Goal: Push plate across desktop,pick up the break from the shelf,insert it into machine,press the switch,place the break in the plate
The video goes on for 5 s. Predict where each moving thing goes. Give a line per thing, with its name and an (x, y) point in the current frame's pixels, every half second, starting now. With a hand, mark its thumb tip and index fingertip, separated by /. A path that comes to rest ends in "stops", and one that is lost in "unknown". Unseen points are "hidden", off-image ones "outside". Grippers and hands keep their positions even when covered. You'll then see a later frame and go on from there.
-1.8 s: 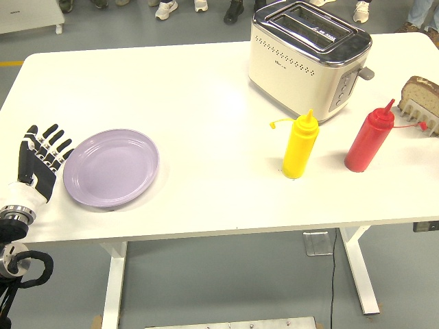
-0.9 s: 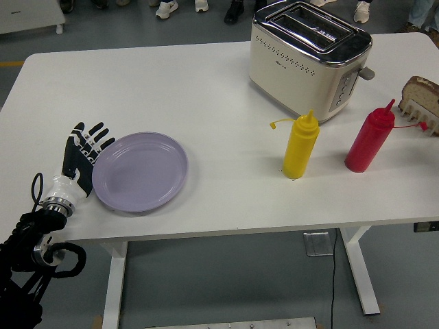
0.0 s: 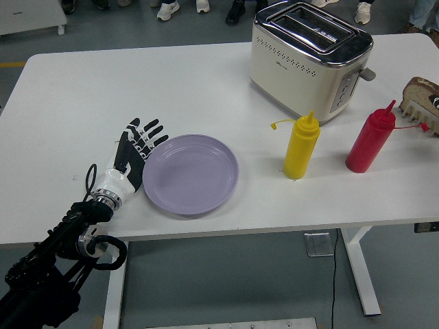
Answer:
purple plate: (191, 175) (204, 175) (208, 175) stops
slice of bread: (423, 103) (424, 101) (424, 92) (423, 60) (429, 17) hidden hidden (329, 1) (315, 7) (315, 13) (315, 18)
left robot hand: (137, 120)/(157, 121) (153, 118)/(173, 119) (158, 117)/(177, 119) (112, 114)/(133, 114) (25, 104)/(52, 99) (3, 108)/(23, 101) (0, 115)/(11, 107) (0, 119)/(15, 110) (0, 120)/(17, 112) stops
right robot hand: (429, 97)/(438, 86) (432, 95)/(438, 84) (436, 82)/(438, 72) outside outside outside outside outside (321, 0)/(325, 0) stops

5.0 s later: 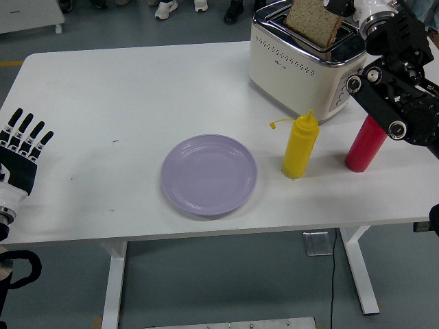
slice of bread: (315, 18) (316, 24) (310, 28) (307, 30) (307, 30) (307, 30) (307, 30) (307, 31) (306, 33) (306, 37) (306, 39)
gray toaster lever: (366, 73) (366, 73) (366, 74) (366, 75) (366, 75) (366, 75) (366, 75) (366, 75) (364, 78) (361, 83) (361, 85)
right robot hand: (323, 0)/(328, 0) (322, 11)/(329, 2) (340, 4)/(344, 1) (350, 0)/(354, 0) outside (388, 54)/(378, 49) (379, 69)/(368, 65) (378, 74)/(366, 70) (375, 78)/(363, 76) (370, 83)/(359, 82) (370, 85)/(359, 83)

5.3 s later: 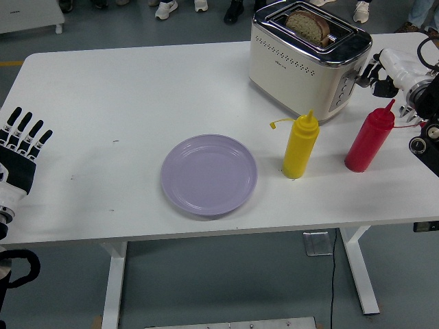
slice of bread: (306, 36) (307, 31) (307, 31) (307, 31) (307, 31) (307, 31) (307, 31) (306, 31) (306, 29) (311, 21) (334, 1)
right robot hand: (372, 80)/(362, 78) (406, 45)/(396, 40) (392, 2)/(392, 0) (344, 1)/(350, 0) (311, 9)/(321, 0) (303, 20)/(316, 7) (299, 23)/(313, 9) (297, 24)/(308, 7) (300, 14)/(308, 6) (306, 4)/(314, 1) outside

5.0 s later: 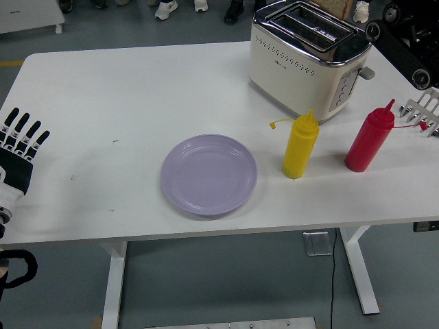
slice of bread: (334, 1) hidden (237, 48) (218, 119) (213, 145) (213, 154) (213, 160) (210, 167) stops
right robot hand: outside outside (228, 11)/(224, 4) (204, 90)/(199, 81) (198, 118)/(193, 110) (199, 128)/(194, 120) (200, 134)/(195, 127) (196, 137)/(185, 113) (185, 97)/(181, 56) (272, 54)/(288, 19) outside

